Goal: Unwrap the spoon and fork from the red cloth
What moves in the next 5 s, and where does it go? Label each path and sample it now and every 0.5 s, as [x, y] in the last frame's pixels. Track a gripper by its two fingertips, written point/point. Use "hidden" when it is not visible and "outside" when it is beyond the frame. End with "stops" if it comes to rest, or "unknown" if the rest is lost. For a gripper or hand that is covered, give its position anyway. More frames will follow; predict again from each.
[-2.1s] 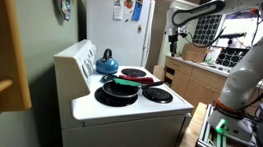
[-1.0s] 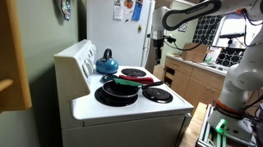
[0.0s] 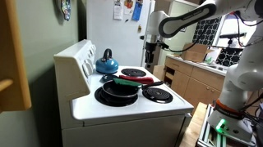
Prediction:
gripper: [146, 63]/[148, 67] [145, 63]/[147, 67] [145, 71]/[147, 75] [142, 76]/[144, 80] [142, 78]/[142, 79] [142, 76]/[142, 76] [139, 71]/[139, 72] [139, 68]/[138, 72] [138, 72]/[138, 77] [138, 74]/[139, 79] [138, 78]/[138, 79]

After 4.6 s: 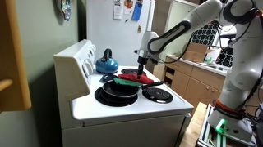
gripper: [138, 75]/[139, 79] [138, 78]/[138, 79] [139, 79]/[139, 79] [139, 79]/[139, 80] [139, 78]/[139, 80] [139, 80]/[139, 80] [139, 80]/[139, 80] [139, 78]/[140, 80] [139, 79]/[141, 81] [140, 81]/[141, 82] [138, 81]/[139, 81]

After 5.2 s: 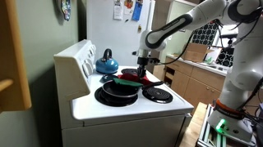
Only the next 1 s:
gripper: [139, 81]/[140, 83] [139, 79]/[144, 82] [141, 70]/[146, 75]

